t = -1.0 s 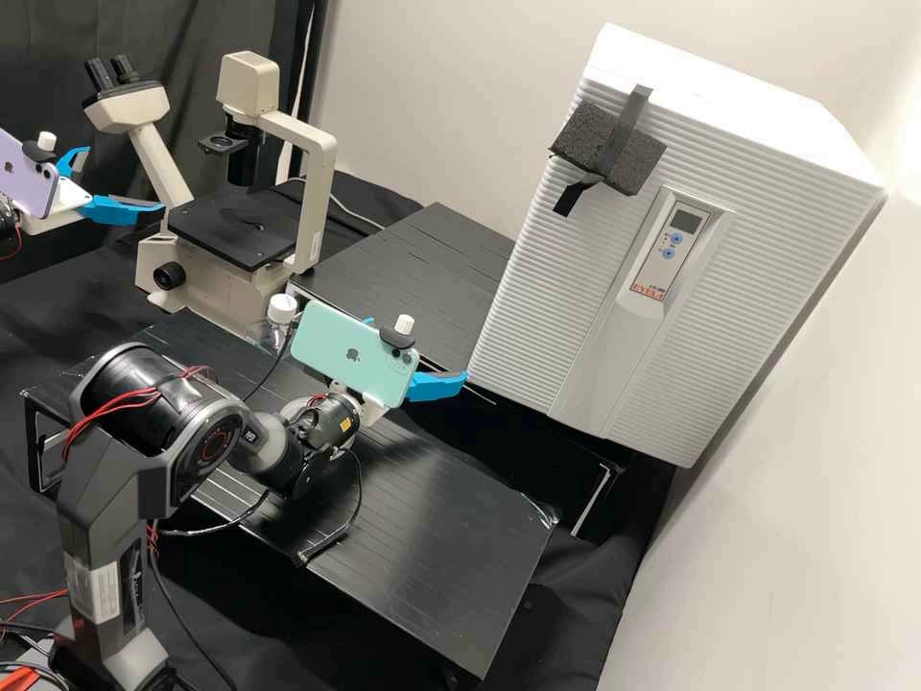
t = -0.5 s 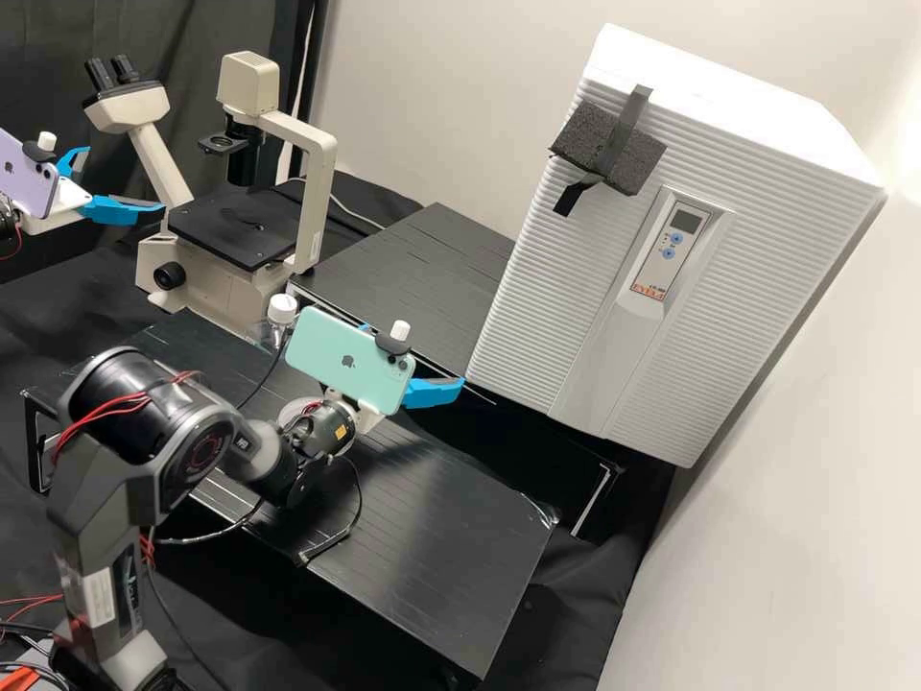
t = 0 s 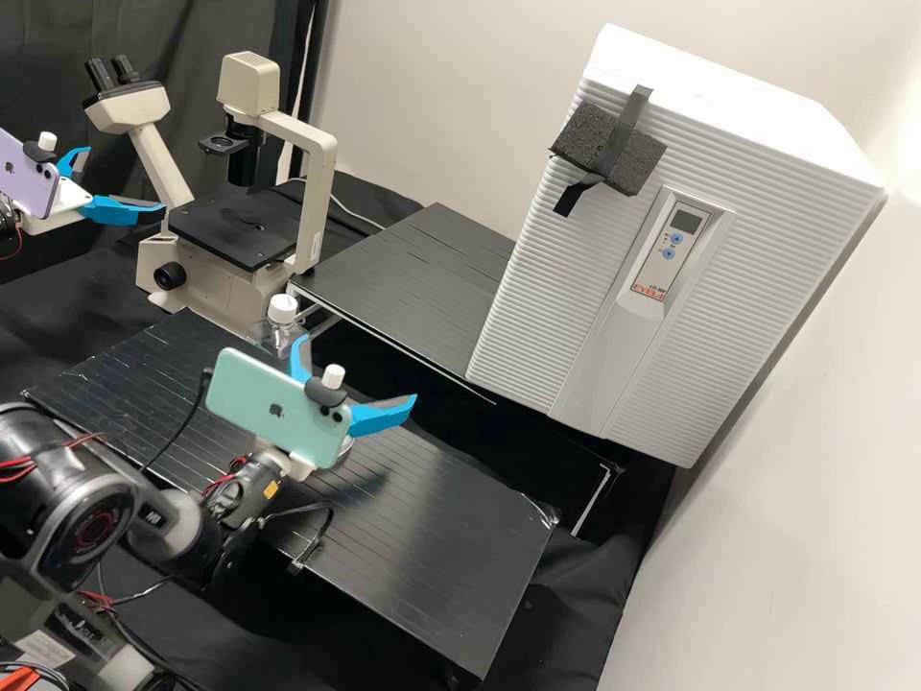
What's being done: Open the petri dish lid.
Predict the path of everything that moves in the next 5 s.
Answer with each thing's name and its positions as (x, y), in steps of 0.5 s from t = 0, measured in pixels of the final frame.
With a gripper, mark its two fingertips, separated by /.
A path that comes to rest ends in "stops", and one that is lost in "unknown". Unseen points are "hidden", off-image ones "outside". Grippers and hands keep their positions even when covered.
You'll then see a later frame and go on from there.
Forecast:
robot's right gripper: (410, 402)/(307, 345) (378, 394)/(261, 347) (375, 430)/(261, 388) (373, 438)/(259, 398) (366, 437)/(277, 403) (362, 434)/(271, 401) (362, 433)/(273, 397) (371, 436)/(259, 391) (385, 434)/(296, 394) (387, 429)/(272, 385) (374, 429)/(257, 387)

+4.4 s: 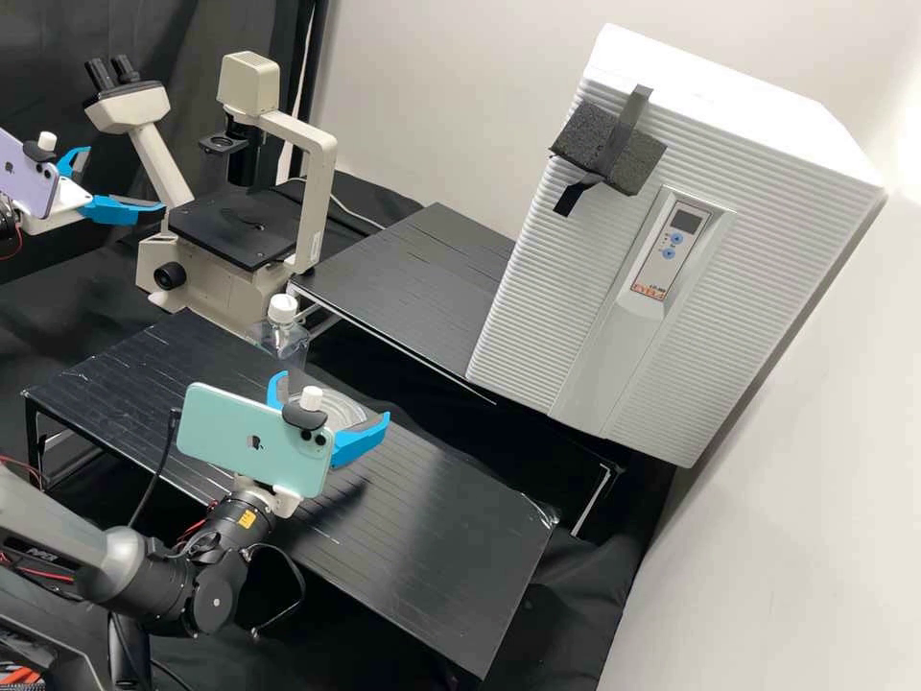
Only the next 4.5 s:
clear petri dish lid: (327, 419) (326, 419) (325, 419) (327, 419) (327, 419) (328, 419) (333, 421) (345, 426) (375, 445) (404, 466)
robot's right gripper: (391, 432)/(277, 386) (373, 427)/(256, 386) (388, 437)/(277, 385) (389, 450)/(283, 391) (391, 453)/(286, 392) (384, 443)/(300, 395) (388, 444)/(307, 393) (390, 445)/(308, 394) (420, 468)/(342, 411) (448, 505)/(379, 435)

